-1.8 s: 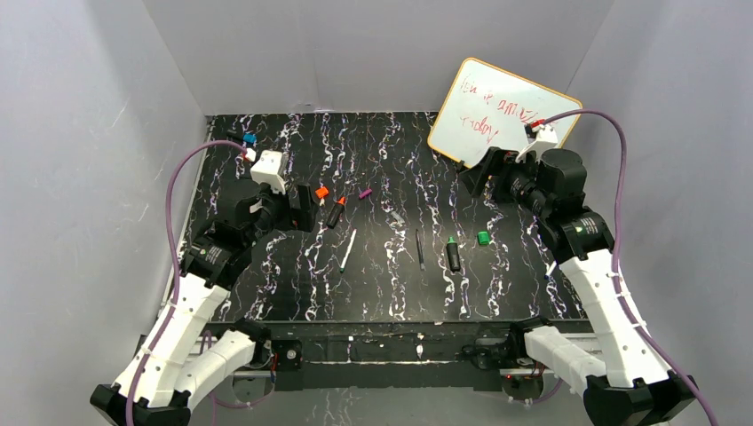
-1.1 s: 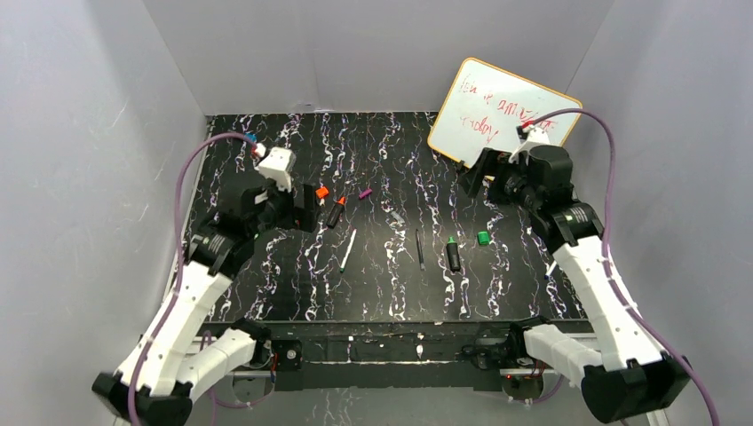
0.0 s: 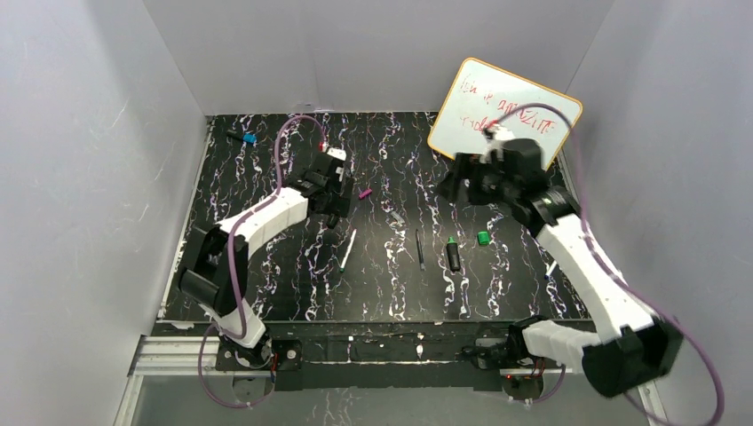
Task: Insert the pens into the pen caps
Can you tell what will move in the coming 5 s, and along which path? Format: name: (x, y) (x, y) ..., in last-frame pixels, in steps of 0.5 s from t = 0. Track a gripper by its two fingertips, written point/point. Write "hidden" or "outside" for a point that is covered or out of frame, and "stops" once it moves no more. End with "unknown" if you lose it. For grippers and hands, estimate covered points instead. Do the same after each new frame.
black highlighter with orange tip: (337, 212) (337, 212) (337, 212) (337, 212) (337, 212) (337, 212) (337, 212) (337, 214) (341, 206) (346, 194) (335, 191)
robot's left gripper: (313, 203)/(338, 208) (234, 192)/(266, 183) (237, 224)/(262, 207) (244, 227)/(268, 210) (248, 230)/(271, 214) (250, 230)/(274, 214) (253, 232)/(277, 217) (253, 233)/(277, 218) (261, 229)/(285, 216) (295, 219)/(316, 215) (310, 215)/(328, 216)
robot's right gripper: (435, 189)/(463, 190) (359, 181)/(386, 183) (332, 197)/(355, 200) (332, 214)/(353, 217) (331, 215)/(351, 217) (334, 202)/(350, 203) (333, 206)/(347, 203) (336, 210)/(344, 207) (340, 215)/(348, 213) (345, 185)/(354, 183) (332, 171)/(341, 169)

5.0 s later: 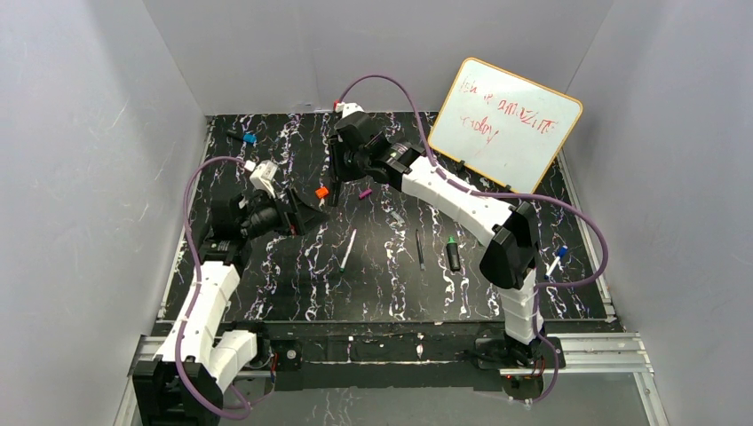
black highlighter with orange tip: (335, 191) (327, 192) (318, 193) (317, 193) (315, 194) (310, 197) (286, 202) stops
robot's left gripper: (310, 214)/(328, 215) (320, 211)/(337, 213) (319, 209)/(332, 212) (320, 209)/(330, 211) (322, 209)/(323, 210) (314, 217)/(316, 217) (287, 215)/(289, 214) stops
robot's right gripper: (331, 172)/(340, 170) (317, 182)/(325, 180) (313, 185)/(321, 183) (310, 188)/(318, 185) (309, 186)/(317, 184) (314, 166)/(338, 161) (332, 171)/(353, 164) (314, 169)/(329, 161) (312, 184)/(331, 174) (314, 198)/(330, 189) (321, 193)/(326, 190)

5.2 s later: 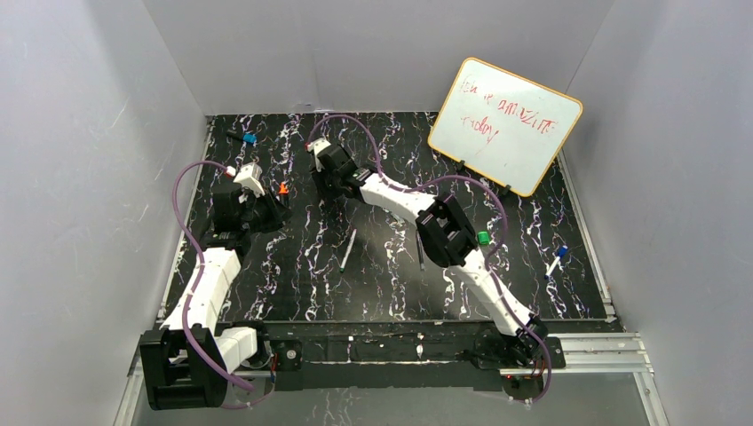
black highlighter with orange tip: (284, 198) (287, 197) (291, 198) (294, 198) (297, 198) stops
robot's left gripper: (290, 212)/(292, 212) (295, 211)/(297, 210) (298, 212)/(300, 212) (302, 212)/(304, 212) stops
robot's right gripper: (323, 194)/(329, 191) (381, 201)/(387, 196) (392, 234)/(396, 227) (393, 249)/(396, 241) (390, 258)/(392, 251) (385, 251)/(388, 244) (374, 246)/(389, 221) (362, 204)/(385, 183) (389, 243)/(405, 234) (388, 252)/(397, 248) (389, 249)/(398, 245)

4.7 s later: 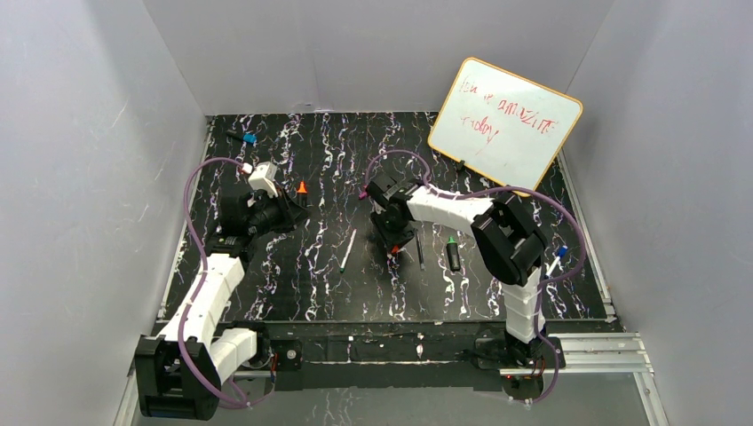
orange highlighter cap: (395, 248) hidden (389, 251) (389, 251) (389, 251) (389, 251) (389, 251) (389, 251) (388, 253) (386, 256) (384, 259)
robot's right gripper: (389, 250)/(398, 246) (382, 249)/(388, 245) (404, 277)/(408, 250) (354, 208)/(376, 184) (385, 237)/(412, 221) (399, 221)/(427, 208) (396, 234)/(423, 220) (394, 239)/(421, 225) (391, 246)/(417, 231) (388, 249)/(413, 234) (383, 251)/(408, 236)

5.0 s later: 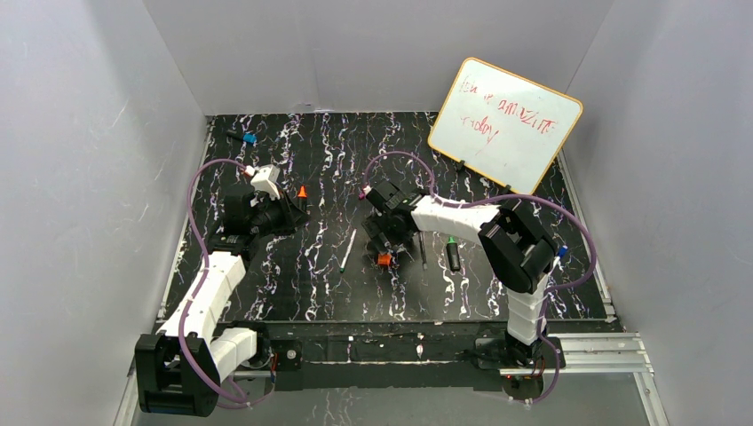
black highlighter with orange tip: (302, 200) (302, 200) (302, 200) (302, 200) (302, 200) (302, 200) (302, 200) (302, 200) (302, 200) (313, 209) (326, 221)
orange highlighter cap: (384, 259) (384, 261) (384, 262) (385, 264) (385, 264) (385, 264) (385, 264) (383, 263) (383, 263) (378, 250) (371, 231)
robot's left gripper: (308, 217)/(309, 217) (308, 217)/(309, 217) (308, 217)/(309, 217) (307, 216)/(309, 216) (308, 216)/(310, 216) (308, 216)/(310, 216) (308, 217)/(310, 217) (308, 217)/(309, 217) (307, 217)/(309, 217) (334, 230)/(335, 231) (351, 254)/(352, 255)
robot's right gripper: (384, 250)/(409, 235) (378, 257)/(402, 241) (372, 247)/(401, 239) (374, 237)/(397, 254) (381, 248)/(397, 263) (385, 250)/(397, 261) (384, 254)/(396, 265) (382, 260)/(388, 266) (384, 260)/(390, 265) (390, 184)/(397, 186) (379, 206)/(385, 204)

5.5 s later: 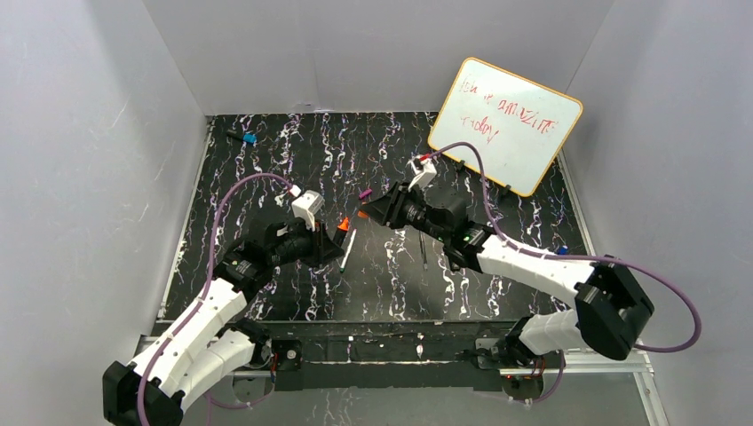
orange highlighter cap: (364, 213) (354, 214) (345, 216) (349, 215) (350, 215) (350, 218) (354, 220) (351, 222) (347, 223) (347, 217) (348, 213)
robot's right gripper: (362, 205)/(368, 205) (352, 206)/(357, 206) (342, 209)/(347, 208) (347, 208)/(352, 208) (348, 208)/(353, 208) (349, 213)/(354, 212) (352, 216)/(357, 216) (347, 221)/(352, 220) (343, 220)/(348, 220) (344, 214)/(349, 213) (344, 213)/(348, 212)

